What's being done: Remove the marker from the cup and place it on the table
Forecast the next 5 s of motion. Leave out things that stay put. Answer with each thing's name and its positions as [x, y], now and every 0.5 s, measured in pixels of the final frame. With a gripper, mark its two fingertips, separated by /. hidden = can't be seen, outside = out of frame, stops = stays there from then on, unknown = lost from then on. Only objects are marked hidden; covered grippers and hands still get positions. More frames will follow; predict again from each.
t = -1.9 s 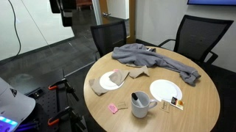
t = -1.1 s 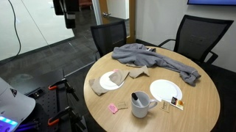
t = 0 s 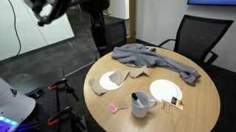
gripper: [104, 52]/[102, 35] [114, 61]/[114, 43] [119, 70]/[122, 51] [121, 74]/[125, 56] [120, 80]/[126, 62] [121, 91]/[129, 72] [129, 95]/[137, 77] [135, 99]/[143, 81] [137, 98]/[141, 90] [136, 100]/[139, 92] [137, 100]/[139, 93]

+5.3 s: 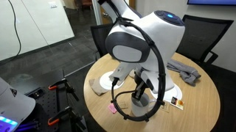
white marker with black cap: [139, 102] [140, 102] [140, 103] [140, 102] [137, 96] [135, 78] [130, 53] [124, 45] [118, 44] [111, 43] [107, 42]
gripper: [136, 100]/[139, 93] [135, 99]/[137, 93] [136, 98]/[137, 95] [137, 97]/[138, 93] [132, 90]/[133, 86] [127, 71]/[127, 68] [124, 44]/[123, 42] [114, 36]/[113, 35] [108, 36]/[106, 35] [105, 39]/[103, 39] [104, 39]/[102, 38]

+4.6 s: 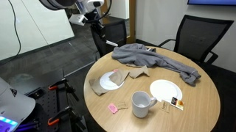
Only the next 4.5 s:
white marker with black cap: [110, 43] [106, 42] [103, 42] [101, 45] [102, 52] [107, 56] [110, 60] [110, 63] [110, 65] [110, 65]
gripper: [105, 39]/[103, 39] [104, 38]/[102, 38] [99, 38]/[97, 38] [96, 45]/[94, 44] [98, 51]/[96, 50] [104, 55]/[102, 55] [107, 59]/[105, 58] [107, 63]/[105, 62] [109, 62]/[103, 61] [107, 49]/[98, 48]

